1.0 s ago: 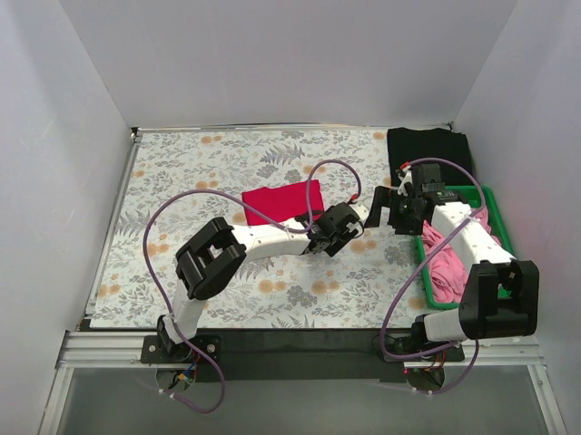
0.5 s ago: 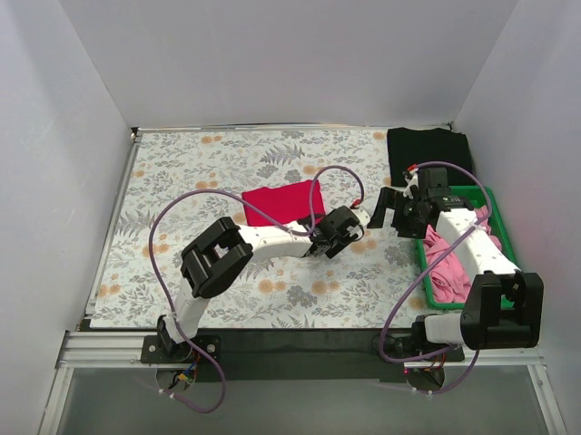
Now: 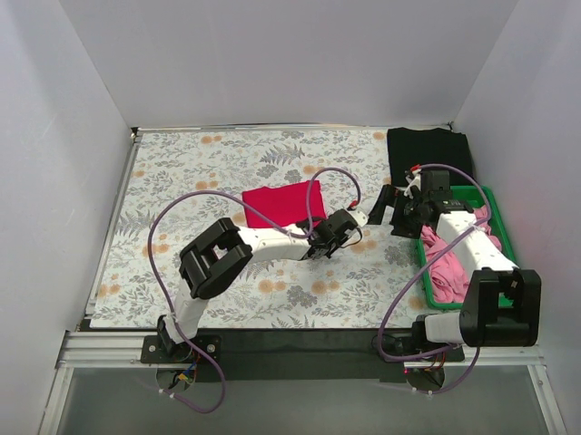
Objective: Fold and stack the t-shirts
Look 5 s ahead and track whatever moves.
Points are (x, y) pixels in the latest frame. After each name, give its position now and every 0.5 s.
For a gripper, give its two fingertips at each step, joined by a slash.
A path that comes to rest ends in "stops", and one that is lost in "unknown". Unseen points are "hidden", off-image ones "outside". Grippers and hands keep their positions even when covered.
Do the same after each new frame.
folded red t-shirt: (283, 204) (283, 206) (284, 206) (287, 206) (296, 206) (341, 174) (381, 159) (410, 152) (422, 152) (428, 153) (432, 155)
robot's left gripper: (329, 247)/(329, 247) (323, 243)/(323, 243) (323, 238)/(323, 238) (325, 232)/(325, 232) (318, 231)/(337, 223) (236, 218)/(250, 195) (228, 238)/(242, 214) (231, 245)/(245, 221) stops
robot's right gripper: (366, 221)/(390, 230) (346, 216)/(362, 230) (312, 209)/(325, 222) (303, 214)/(309, 220) (311, 209)/(312, 210) (369, 154)/(370, 154) (402, 142)/(403, 142) (430, 142)/(431, 141) (440, 141)/(442, 140) (453, 145)/(454, 145) (453, 151)/(468, 148)

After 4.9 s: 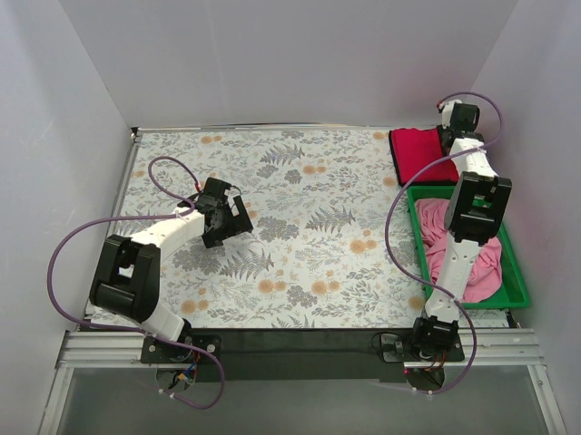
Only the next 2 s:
robot's left gripper: (232, 247)/(246, 224) (230, 233)/(244, 209) (189, 202)/(202, 173) (153, 215)/(164, 188) (161, 218)/(172, 193)
robot's right gripper: (453, 151)/(463, 148) (460, 145)/(489, 142) (470, 126)/(511, 135) (454, 191)/(498, 199) (440, 211)/(481, 216)

